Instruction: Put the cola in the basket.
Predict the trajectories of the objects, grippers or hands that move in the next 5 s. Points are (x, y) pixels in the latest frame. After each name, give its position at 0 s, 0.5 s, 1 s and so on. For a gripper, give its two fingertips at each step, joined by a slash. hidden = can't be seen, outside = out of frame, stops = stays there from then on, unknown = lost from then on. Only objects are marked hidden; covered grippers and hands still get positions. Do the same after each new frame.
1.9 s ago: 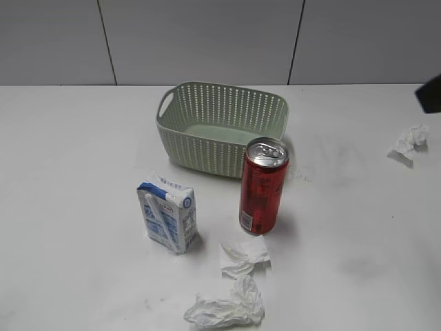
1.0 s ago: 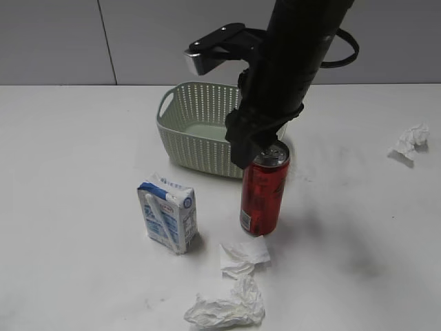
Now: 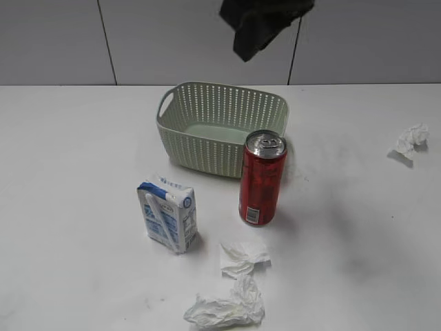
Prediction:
red cola can: (263, 178) (262, 178) (261, 177) (260, 177) (259, 177) (258, 176) (257, 176) (256, 175) stops
robot's right gripper: (243, 56)/(254, 49) (382, 13)/(426, 3) outside outside outside outside outside outside (380, 99)/(421, 95) (263, 130)/(308, 128) (244, 142)/(286, 145)

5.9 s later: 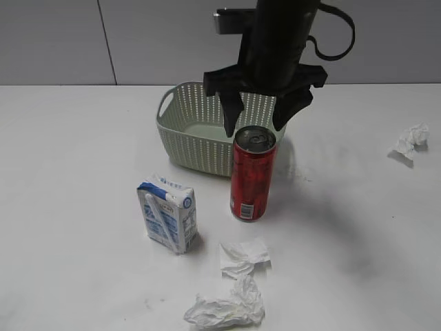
red cola can: (252, 174) (252, 174) (248, 160) (240, 137) (239, 82) (232, 73) (218, 110) (216, 111) (214, 111) stops
robot's right gripper: (230, 134)/(272, 130) (228, 155)/(268, 151) (234, 165)/(270, 161) (215, 158)/(250, 152) (229, 58)/(265, 46) (207, 78)/(235, 62) (203, 107)/(228, 92) (198, 106)/(227, 94) (195, 42)/(231, 30) outside (390, 3)/(430, 3)

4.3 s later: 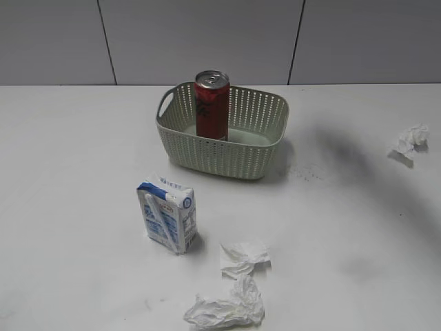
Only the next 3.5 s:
robot's right gripper: outside outside (433, 32)/outside outside outside outside stops

